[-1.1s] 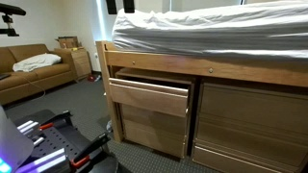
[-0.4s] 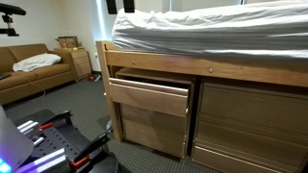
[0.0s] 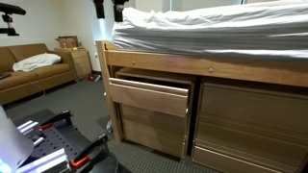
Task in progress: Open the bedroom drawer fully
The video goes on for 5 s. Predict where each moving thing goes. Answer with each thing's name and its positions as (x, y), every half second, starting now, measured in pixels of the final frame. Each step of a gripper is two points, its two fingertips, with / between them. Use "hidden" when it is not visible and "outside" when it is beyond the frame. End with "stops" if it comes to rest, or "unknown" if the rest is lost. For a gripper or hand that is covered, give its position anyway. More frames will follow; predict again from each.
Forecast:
gripper: (119, 21)/(101, 19) (102, 31)/(85, 27) (110, 47)/(101, 43) (98, 56)/(94, 52) (103, 65)/(104, 58) (100, 81)/(106, 73) (108, 77)/(117, 67) (111, 79)/(119, 69) (112, 76)/(120, 67) (117, 81)/(124, 72) (117, 84)/(124, 75)

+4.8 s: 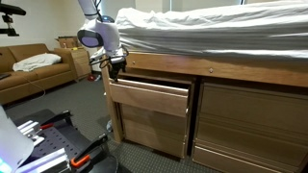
wooden drawer: (149, 97) (149, 97) (149, 97) (149, 97) (149, 97) (149, 97) (149, 97) (149, 97) (144, 103) (141, 107) (142, 106)
gripper: (118, 81)/(124, 72) (115, 92)/(122, 84) (123, 88)/(128, 79) (129, 81)/(133, 72) (130, 85)/(134, 76) (130, 85)/(134, 75) (133, 90)/(137, 81) (132, 93)/(136, 84) (129, 102)/(136, 93) (127, 106)/(135, 98) (134, 100)/(140, 91)

